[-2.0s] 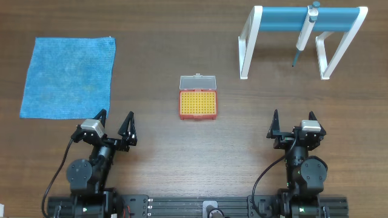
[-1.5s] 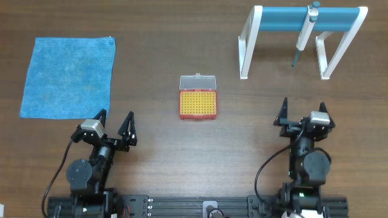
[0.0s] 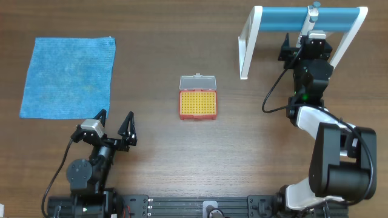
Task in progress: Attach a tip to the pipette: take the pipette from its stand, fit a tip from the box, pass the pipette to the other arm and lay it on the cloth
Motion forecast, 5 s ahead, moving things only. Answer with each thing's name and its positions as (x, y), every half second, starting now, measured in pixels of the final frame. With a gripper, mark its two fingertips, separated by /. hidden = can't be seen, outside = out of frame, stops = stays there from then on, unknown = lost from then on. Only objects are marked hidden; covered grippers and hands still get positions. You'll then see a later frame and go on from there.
white and blue pipette: (306, 31) (307, 31) (307, 31) (314, 28) (267, 62) (217, 85) (198, 79) stops
robot's right gripper: (289, 33)/(318, 35) (294, 33)/(312, 34) (301, 33)/(305, 34) (309, 26)/(313, 26) (246, 60)/(250, 58) (205, 83)/(208, 81) (188, 80)/(191, 78) stops

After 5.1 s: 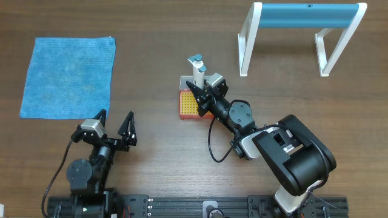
white and blue pipette: (199, 78) (199, 79) (198, 80) (196, 82) (195, 81) (192, 76) (185, 77) (180, 78) (179, 79) (177, 83) (176, 89)
robot's left gripper: (105, 108)/(130, 110) (105, 108)/(130, 110) (105, 108)/(130, 110) (105, 108)/(130, 110) (105, 108)/(130, 110) (105, 108)/(130, 110) (105, 108)/(130, 110) (127, 114)/(137, 114) (131, 109)/(126, 110) (142, 82)/(140, 86) (180, 62)/(179, 70)
robot's right gripper: (190, 80)/(193, 78) (189, 81)/(191, 79) (190, 83)/(192, 81) (188, 86)/(190, 84) (187, 84)/(190, 82) (179, 80)/(181, 77) (174, 89)/(176, 86) (171, 92)/(174, 90) (169, 94)/(172, 92) (168, 99)/(170, 97) (165, 106)/(167, 104)

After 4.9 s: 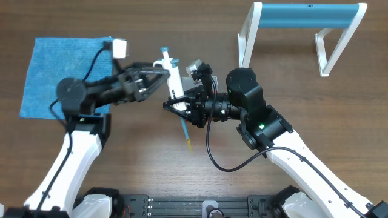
white and blue pipette: (176, 88) (176, 91) (138, 96) (74, 78) (52, 51) (59, 61) (60, 65) (63, 70) (64, 73) stops
robot's left gripper: (171, 63)/(171, 70) (185, 67)/(185, 68) (145, 84)/(147, 82) (55, 53)/(61, 50) (56, 39)/(62, 39) (61, 41)/(66, 41) (64, 45)/(68, 45) (63, 51)/(76, 51) (53, 37)/(78, 36) outside (59, 154)/(97, 153)
robot's right gripper: (166, 104)/(167, 103) (164, 108)/(169, 103) (228, 65)/(238, 64) (281, 73)/(307, 81) (284, 91)/(310, 102) (267, 91)/(292, 103) (266, 87)/(290, 99) (265, 80)/(289, 93) (265, 77)/(289, 91) (285, 75)/(314, 87) (303, 131)/(338, 130)

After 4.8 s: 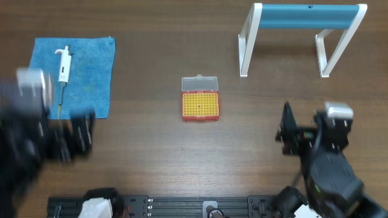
robot's left gripper: (51, 110)/(92, 111) (67, 167)/(103, 165) (82, 154)/(114, 153) (68, 110)/(103, 113) (92, 103)/(120, 104) (97, 108)/(124, 109) stops
robot's right gripper: (287, 106)/(322, 108) (326, 146)/(362, 147) (333, 145)/(370, 149) (334, 145)/(370, 149) (333, 145)/(370, 149) (334, 145)/(371, 149) (332, 146)/(369, 149) (282, 105)/(308, 107) (280, 110)/(305, 113) stops

